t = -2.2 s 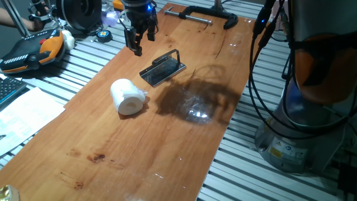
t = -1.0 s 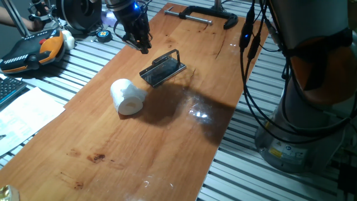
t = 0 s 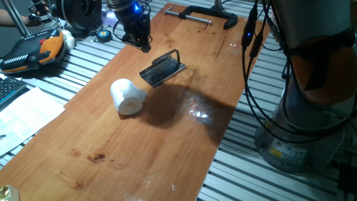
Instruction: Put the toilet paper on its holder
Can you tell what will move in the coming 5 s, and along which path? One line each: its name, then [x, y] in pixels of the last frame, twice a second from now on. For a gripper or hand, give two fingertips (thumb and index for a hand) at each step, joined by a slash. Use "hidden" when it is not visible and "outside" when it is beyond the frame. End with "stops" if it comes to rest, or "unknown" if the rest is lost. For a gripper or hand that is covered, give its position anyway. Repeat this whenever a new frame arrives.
white toilet paper roll: [127, 97] [127, 97] [127, 97] [127, 97] [127, 97] [127, 97] [127, 97] [128, 97] [129, 98] [129, 95] [129, 88]
human hand: [42, 15]/[43, 7] [41, 4]/[40, 1] outside outside [32, 9]/[28, 2] [33, 13]/[29, 5] [34, 15]/[30, 6] [35, 16]/[32, 7] [36, 17]/[32, 7] [36, 15]/[32, 5] [35, 11]/[31, 3]
gripper: [147, 52]/[147, 52] [147, 53]/[147, 53] [147, 53]/[147, 53] [131, 64]/[142, 59] [115, 81]/[137, 72] [113, 91]/[136, 81] [112, 96]/[134, 87] [115, 99]/[136, 89] [119, 101]/[136, 91] [122, 98]/[134, 92] [119, 86]/[132, 82]

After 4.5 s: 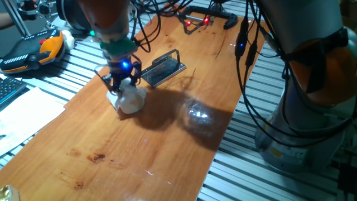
white toilet paper roll: [129, 95] [129, 88] [129, 81] [129, 79] [130, 79] [134, 78] [137, 76] [141, 73] [145, 70] [149, 68] [153, 66]
human hand: [36, 15]/[32, 5] [35, 11]/[31, 3] [35, 8]/[31, 2] [36, 8]/[31, 2] [37, 8]/[32, 2] [40, 8]/[35, 2] [41, 8]/[37, 2] [43, 7]/[38, 1] [44, 6]/[39, 1] stops
gripper: [122, 98]/[134, 91] [119, 85]/[132, 81] [123, 78]/[137, 76] [123, 77]/[137, 76] [125, 76]/[138, 77] [129, 74]/[142, 76] [132, 70]/[144, 75] [138, 68]/[148, 74] [142, 65]/[151, 72] [145, 62]/[154, 68] [150, 60]/[159, 67]

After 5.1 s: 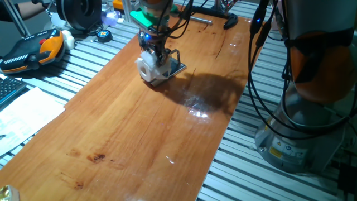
white toilet paper roll: [154, 66] [156, 65] [155, 65] [155, 65] [157, 64] [161, 60] [165, 58] stops
human hand: [46, 4]/[41, 1] [46, 4]/[42, 1] [46, 4]/[42, 1] [42, 6]/[38, 1] [39, 7]/[35, 1] [41, 6]/[37, 1] [42, 5]/[38, 1] [42, 4]/[38, 1] [38, 4]/[34, 1] [33, 4]/[28, 1] [27, 5]/[22, 1]
gripper: [151, 60]/[159, 67] [152, 59]/[161, 66] [151, 59]/[161, 65] [151, 59]/[161, 65] [152, 59]/[161, 65] [156, 56]/[166, 62] [162, 52]/[172, 57] [163, 52]/[173, 57] [156, 47]/[172, 56] [151, 44]/[168, 53] [140, 44]/[157, 52]

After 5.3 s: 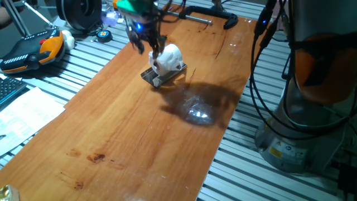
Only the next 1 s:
gripper: [142, 53]/[156, 58] [150, 71]/[155, 72] [146, 81]/[146, 81]

